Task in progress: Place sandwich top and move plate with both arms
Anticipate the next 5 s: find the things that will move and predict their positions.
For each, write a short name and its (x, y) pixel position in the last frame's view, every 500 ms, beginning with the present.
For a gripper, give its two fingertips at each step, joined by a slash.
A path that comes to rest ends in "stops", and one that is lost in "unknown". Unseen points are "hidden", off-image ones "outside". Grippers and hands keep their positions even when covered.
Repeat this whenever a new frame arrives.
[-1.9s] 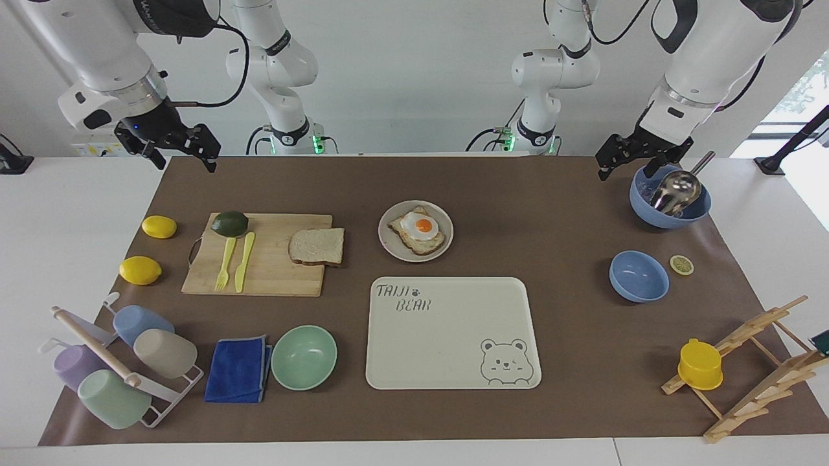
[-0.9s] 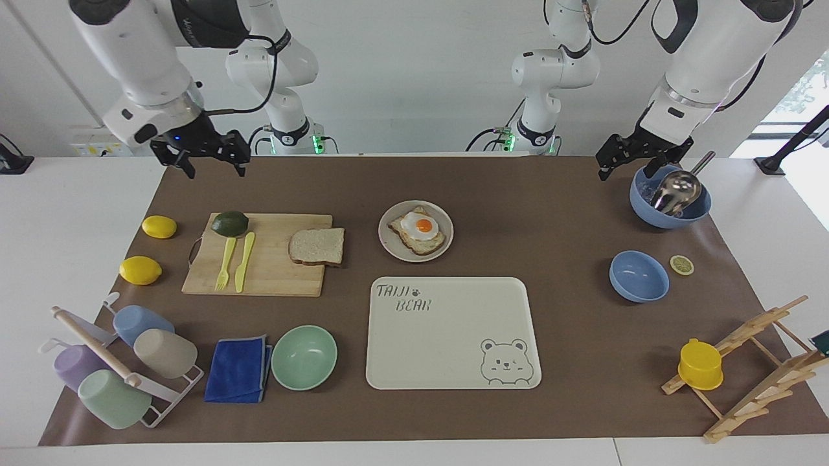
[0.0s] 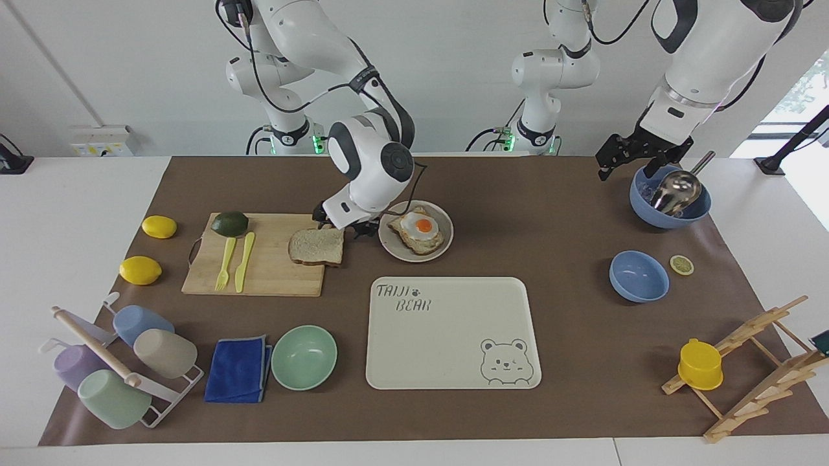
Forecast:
plain bread slice: (316, 246) (316, 246) (316, 246) (316, 246) (314, 246) (339, 237) (383, 233) (409, 231) stops
robot's left gripper: (606, 177)/(648, 173) (606, 177)/(648, 173) (606, 177)/(648, 173) (606, 177)/(648, 173) (606, 177)/(648, 173) (606, 177)/(648, 173) (606, 177)/(648, 173) (606, 177)/(648, 173) (606, 177)/(648, 173) (606, 177)/(648, 174) (586, 177)/(627, 175)
robot's right gripper: (320, 227)/(353, 236) (329, 234)/(356, 242) (327, 233)/(354, 241) (326, 236)/(344, 241) (333, 237)/(339, 238) (357, 221)/(359, 222) (409, 206)/(412, 207) (422, 213)/(425, 213) (422, 205)/(447, 205) (337, 200)/(377, 203) (212, 165)/(259, 168)

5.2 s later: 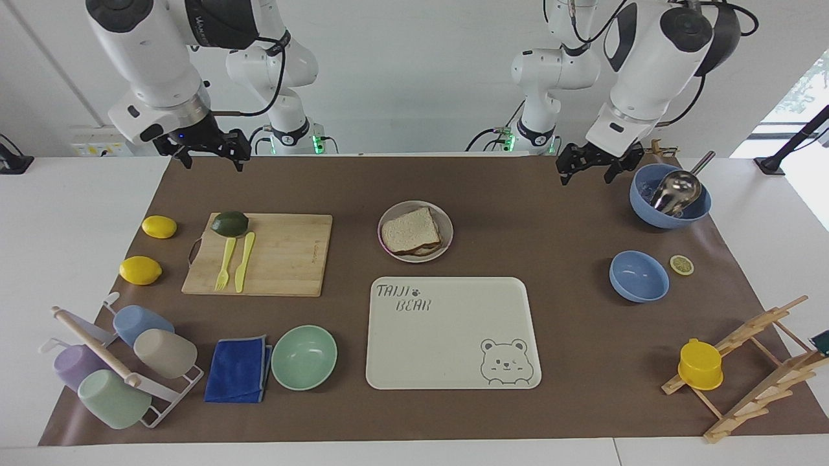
plain bread slice: (411, 232) (411, 232) (411, 232) (411, 232) (411, 232) (411, 232) (412, 232) (416, 233) (436, 247) (455, 280) (449, 307)
round beige plate: (416, 232) (416, 232) (416, 232) (416, 232) (416, 232) (416, 232) (417, 232) (420, 233) (441, 246) (460, 279) (455, 307)
toast with fried egg: (417, 230) (417, 230) (417, 230) (417, 230) (417, 230) (417, 230) (418, 232) (421, 234) (441, 248) (460, 282) (454, 310)
robot's left gripper: (567, 181)/(608, 179) (502, 211)/(537, 207) (454, 238)/(486, 236) (449, 241)/(478, 240) (442, 236)/(470, 236) (443, 233)/(462, 233) (446, 232)/(452, 232) (447, 230)/(450, 230) (477, 237)/(479, 237) (507, 277)/(509, 277) (494, 306)/(496, 307)
robot's right gripper: (191, 165)/(239, 168) (179, 165)/(226, 168) (174, 165)/(221, 168) stops

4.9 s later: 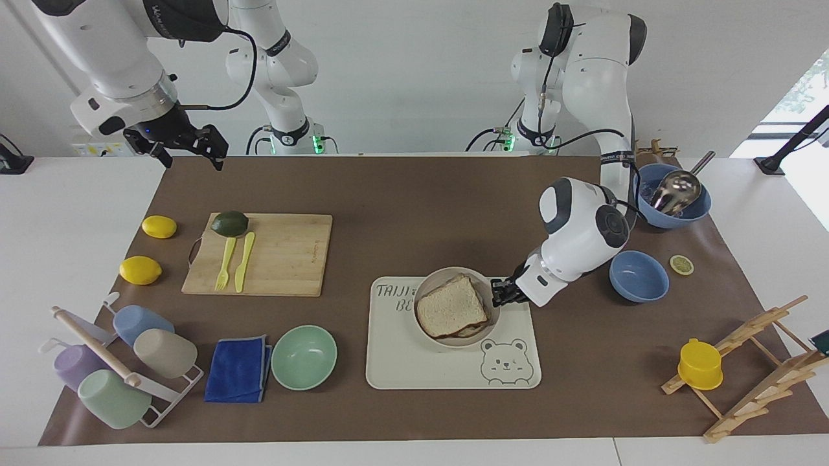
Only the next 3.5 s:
robot's left gripper: (496, 305)/(498, 305) (487, 309)/(489, 309) (486, 311)/(488, 311) (479, 307)/(506, 311) (520, 293)/(554, 297) (577, 247)/(615, 249) (620, 195)/(662, 193) (617, 156)/(660, 152)

